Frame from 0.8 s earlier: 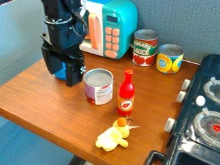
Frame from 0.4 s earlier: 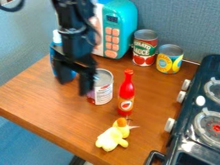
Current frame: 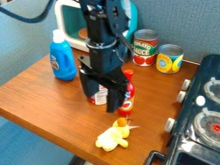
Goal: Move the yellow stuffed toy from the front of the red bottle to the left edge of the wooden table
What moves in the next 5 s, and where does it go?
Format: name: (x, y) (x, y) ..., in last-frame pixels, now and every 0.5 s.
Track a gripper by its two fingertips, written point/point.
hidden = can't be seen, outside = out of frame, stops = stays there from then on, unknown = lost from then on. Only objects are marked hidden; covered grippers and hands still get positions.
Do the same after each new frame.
yellow stuffed toy: (113, 135) (113, 135) (113, 135) (113, 135) (113, 135) (107, 141) (94, 129) (51, 98) (36, 93) (28, 94) (22, 94)
black robot gripper: (90, 95)/(112, 111) (106, 117)/(128, 134) (108, 128)/(128, 146) (108, 129)/(127, 147) (107, 130)/(126, 147) (102, 139)/(116, 149) (90, 124)/(102, 133) (46, 95)/(57, 102) (31, 91)/(41, 97) (23, 93)/(32, 99) (15, 93)/(28, 100)

